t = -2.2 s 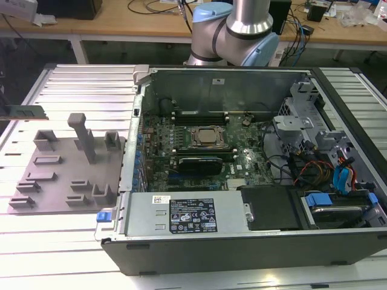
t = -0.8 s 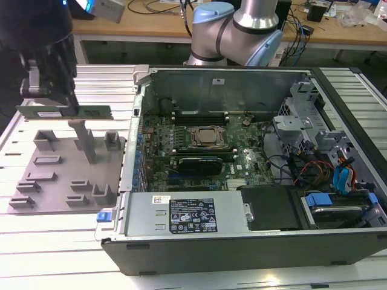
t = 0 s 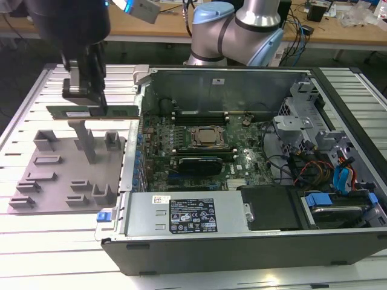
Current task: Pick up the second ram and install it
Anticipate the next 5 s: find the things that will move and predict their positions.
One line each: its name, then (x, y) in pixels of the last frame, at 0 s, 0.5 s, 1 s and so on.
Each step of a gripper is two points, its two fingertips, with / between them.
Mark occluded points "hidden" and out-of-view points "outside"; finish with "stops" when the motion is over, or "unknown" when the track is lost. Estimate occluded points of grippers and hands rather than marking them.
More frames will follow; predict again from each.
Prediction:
green RAM stick: (94, 112) (114, 112) (136, 112) (150, 112) (168, 112) (179, 111) (188, 108) (197, 105) (206, 103) (215, 100) (219, 102)
gripper: (103, 110)/(103, 111) (124, 110)/(124, 111) (142, 110)/(142, 111) (161, 110)/(161, 111) (177, 110)/(177, 111) (187, 110)/(187, 110) (200, 102)/(200, 103) (208, 91)/(208, 92) (215, 89)/(216, 90) (220, 95)/(221, 95) (223, 102)/(224, 102)

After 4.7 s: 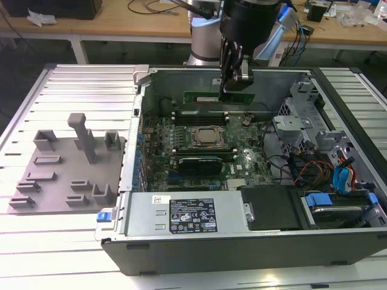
green RAM stick: (219, 98) (219, 104) (220, 110) (220, 115) (220, 115) (220, 116) (220, 118) (219, 122) (218, 125) (218, 127) (217, 128)
gripper: (223, 97)/(223, 98) (223, 105)/(223, 105) (224, 112)/(224, 113) (224, 115)/(224, 116) (224, 115)/(224, 116) (224, 115)/(224, 116) (223, 118)/(224, 119) (223, 122)/(223, 123) (222, 126)/(222, 126) (222, 127)/(222, 128) (221, 129)/(221, 129)

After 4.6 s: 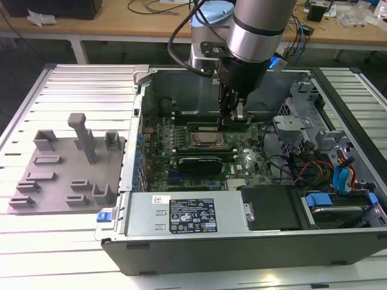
green RAM stick: (218, 127) (217, 129) (217, 130) (217, 131) (216, 132) (216, 133) (215, 133) (212, 136) (208, 139) (206, 143) (205, 145)
gripper: (222, 128)/(222, 128) (221, 129)/(221, 130) (221, 130)/(221, 130) (221, 131)/(221, 132) (220, 133)/(221, 133) (220, 134)/(220, 135) (220, 134)/(220, 135) (214, 135)/(214, 136) (212, 140)/(212, 140) (209, 143)/(209, 144) (208, 146)/(208, 146)

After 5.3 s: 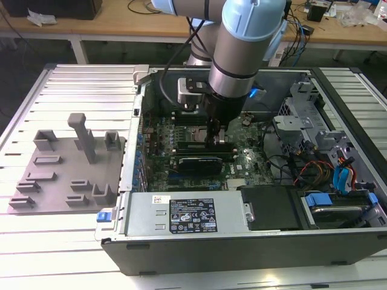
gripper: (208, 147)/(209, 147) (208, 148)/(208, 149) (209, 149)/(209, 149) (209, 149)/(209, 149) (209, 150)/(209, 150) (209, 150)/(209, 150) (208, 148)/(209, 151) (210, 138)/(210, 141) (213, 135)/(213, 135) stops

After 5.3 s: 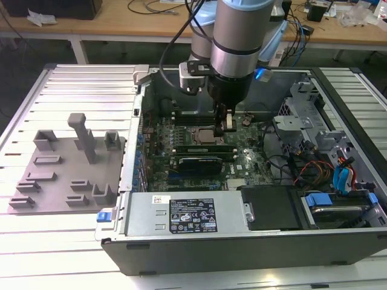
gripper: (217, 136)/(217, 136) (219, 136)/(219, 136) (226, 138)/(226, 138) (228, 143)/(228, 143) (227, 147)/(227, 147) (227, 144)/(227, 144) (213, 144)/(213, 144) (195, 145)/(195, 145) (185, 147)/(185, 147) (184, 148)/(184, 148) (188, 146)/(188, 146)

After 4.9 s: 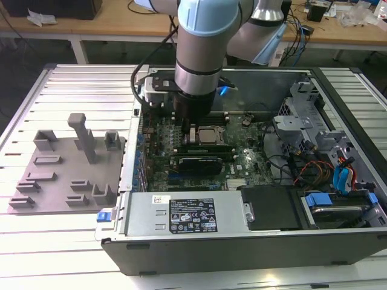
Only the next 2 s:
gripper: (185, 146)/(185, 146) (200, 146)/(200, 146) (211, 145)/(211, 145) (214, 131)/(214, 131) (215, 128)/(215, 128)

